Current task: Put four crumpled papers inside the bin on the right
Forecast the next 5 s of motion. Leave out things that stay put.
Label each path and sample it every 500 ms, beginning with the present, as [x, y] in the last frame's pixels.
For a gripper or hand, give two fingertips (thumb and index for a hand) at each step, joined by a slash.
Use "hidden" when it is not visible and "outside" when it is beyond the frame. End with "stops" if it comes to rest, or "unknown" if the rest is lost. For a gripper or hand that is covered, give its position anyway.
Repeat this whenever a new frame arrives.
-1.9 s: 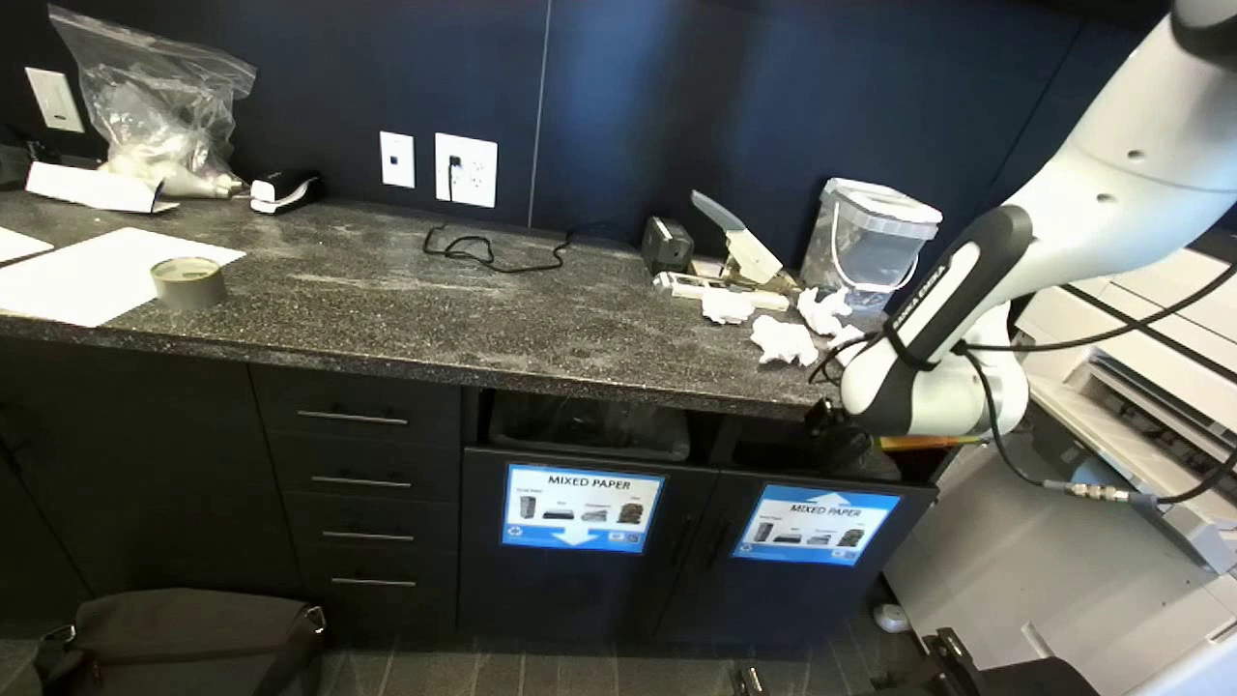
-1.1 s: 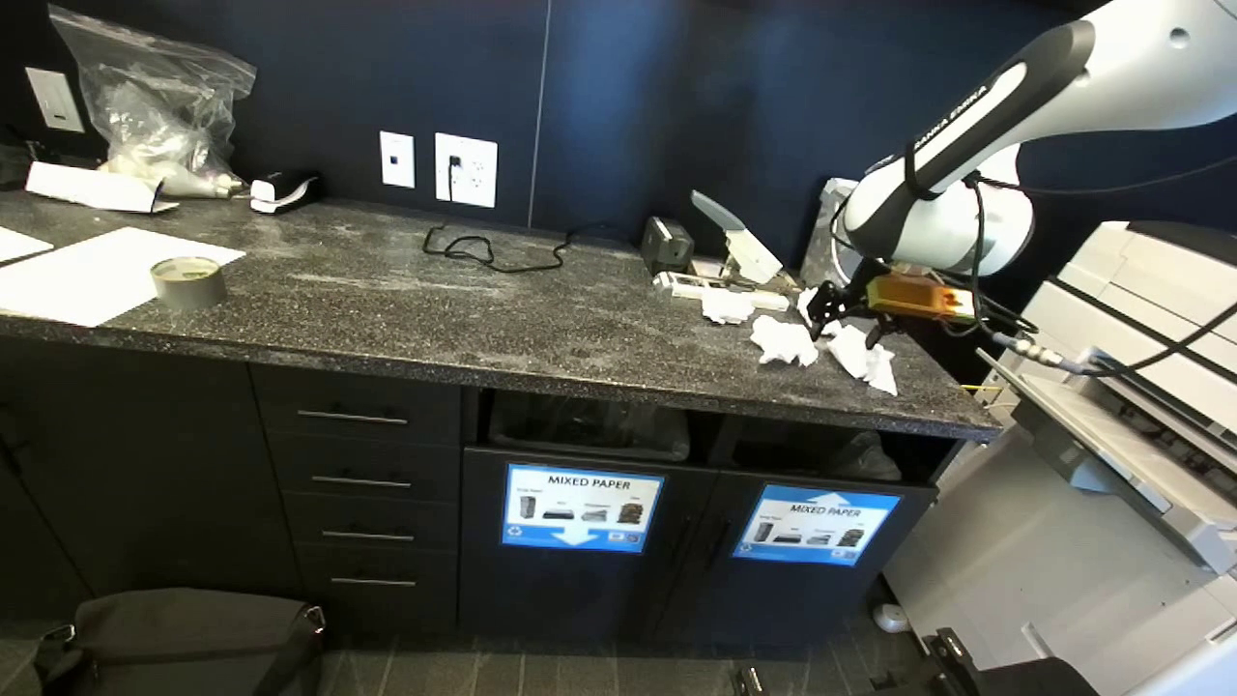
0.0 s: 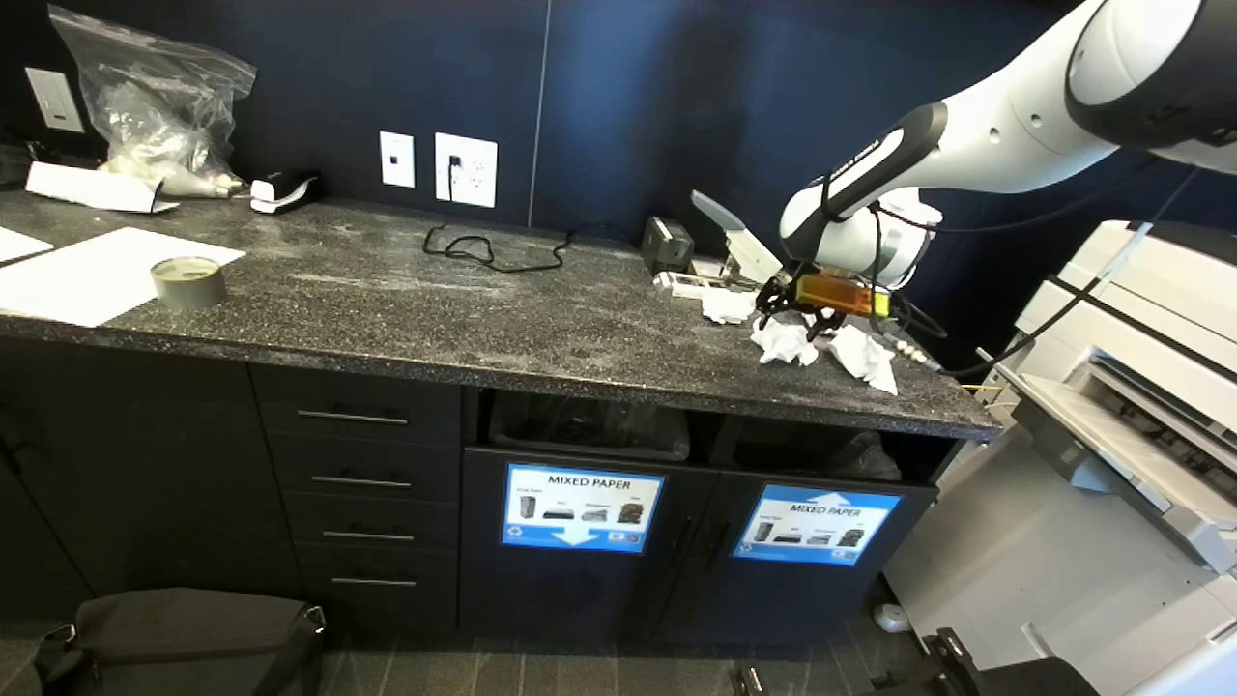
crumpled white paper: [783, 342] [783, 342] [781, 340] [770, 339] [758, 346] [774, 369] [789, 395] [796, 443] [796, 460] [793, 460] [790, 451]
gripper: [809, 338]/[764, 327] [803, 350]/[759, 340] [792, 350]/[765, 344] [778, 348]/[773, 347] [769, 356]/[764, 356] [780, 374]/[774, 375] [801, 402]/[795, 403] [808, 453]/[801, 454] [806, 470]/[799, 470] [798, 489]/[790, 488] [793, 475]/[786, 474]

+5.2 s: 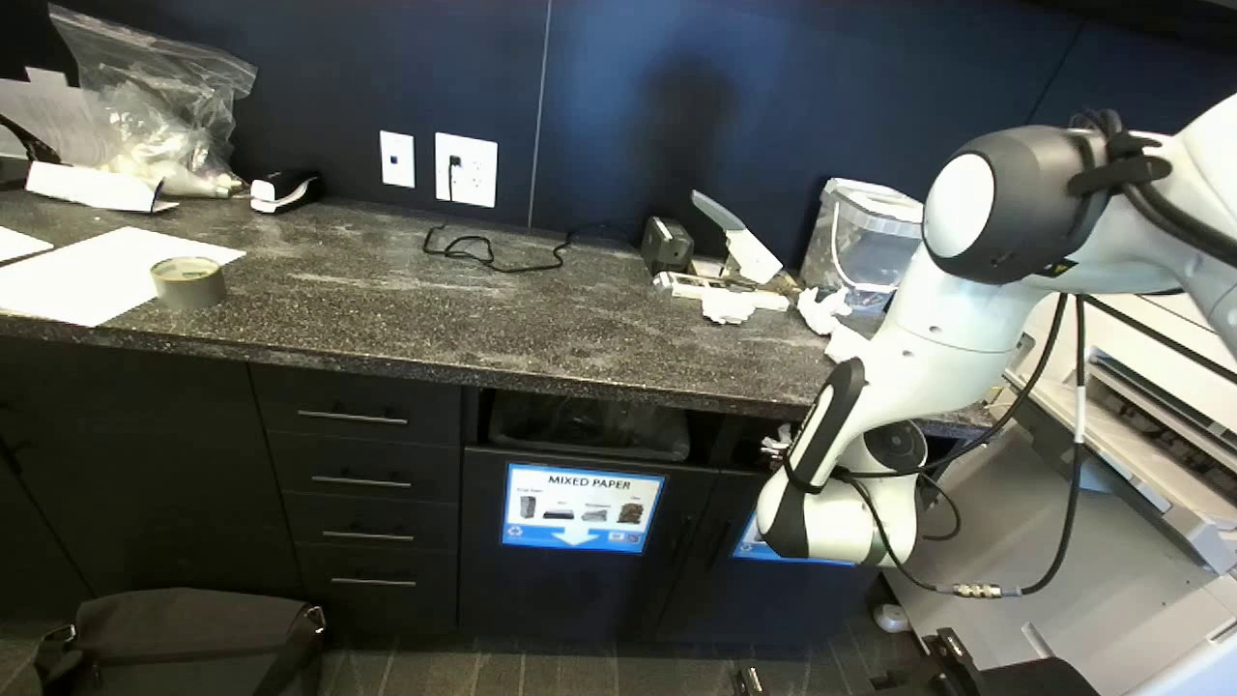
human hand: outside outside outside outside [24, 121]/[37, 124] [156, 155]/[172, 158] [271, 186]/[288, 188] outside outside outside outside
gripper: [792, 471]/[784, 470] [777, 465]/[771, 463] [776, 451]/[770, 450] [773, 440]/[767, 439] [773, 442]/[760, 438] [786, 452]/[749, 443] [790, 457]/[747, 452] [796, 450]/[752, 453] [811, 435]/[767, 444] [826, 379]/[781, 387] [812, 324]/[766, 325]

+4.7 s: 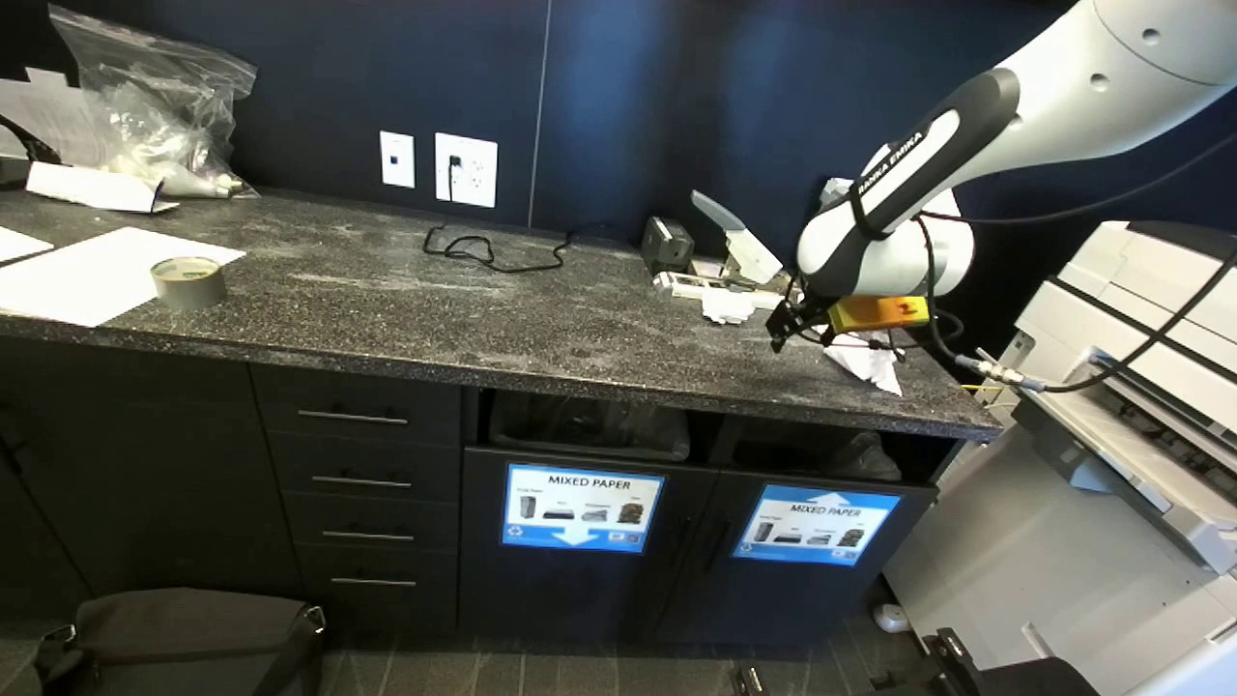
crumpled white paper: [727, 307] [727, 307] [727, 307] [727, 307] [727, 307] [727, 307] [726, 309] [724, 310] [723, 311] [724, 318] [735, 333]
gripper: [823, 342]/[777, 348] [799, 320]/[753, 317] [771, 309]/[727, 300] [750, 309]/[709, 299] [747, 320]/[706, 312] [745, 319]/[713, 313] [735, 317]/[726, 316] [732, 323]/[727, 323] [729, 339]/[725, 340] [732, 351]/[728, 352] [744, 368]/[740, 369]

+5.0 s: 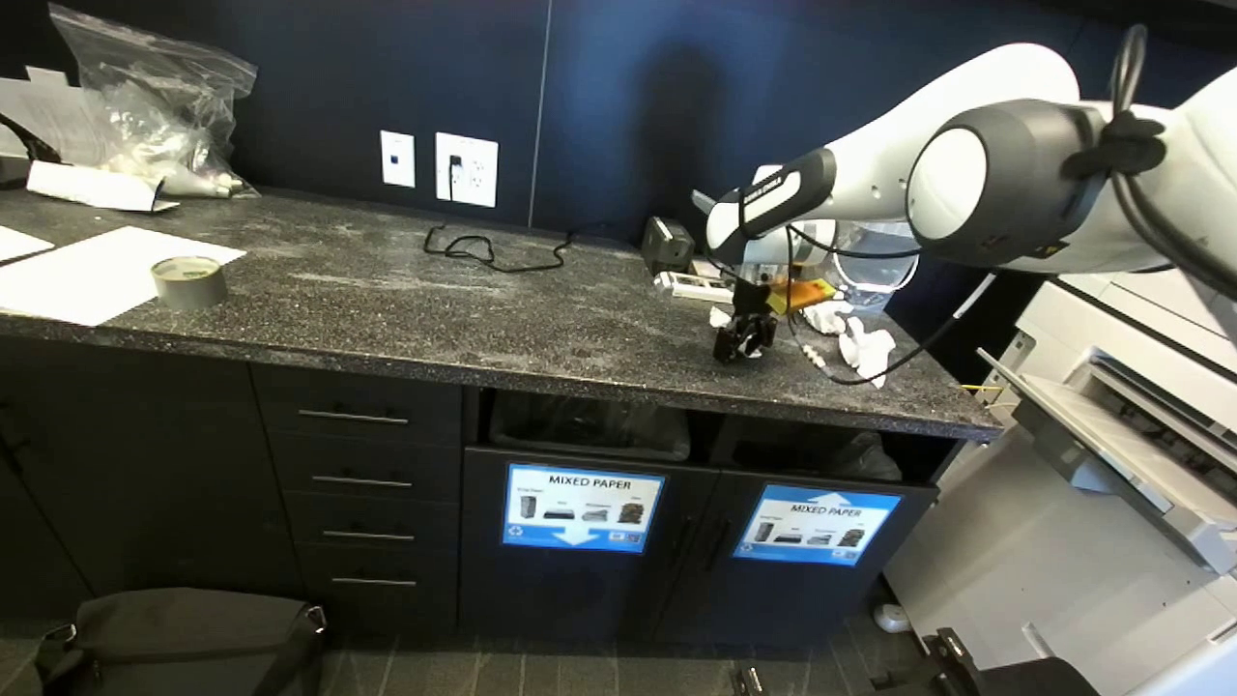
crumpled white paper: [735, 333] [766, 354] [804, 381] [836, 412] [835, 440] [810, 464] [787, 484] [774, 475] [763, 466] [762, 455] [761, 447]
black and white stapler: hidden hidden hidden [12, 133] [69, 147] [176, 172] [269, 193] stops
gripper: [744, 368]/[740, 369] [773, 384]/[770, 385] [814, 408]/[810, 409] [849, 440]/[845, 441] [848, 479]/[843, 480] [800, 506]/[794, 507] [785, 514]/[779, 514] [774, 501]/[768, 500] [775, 487]/[769, 486] [781, 468]/[776, 467] [768, 455]/[763, 453]

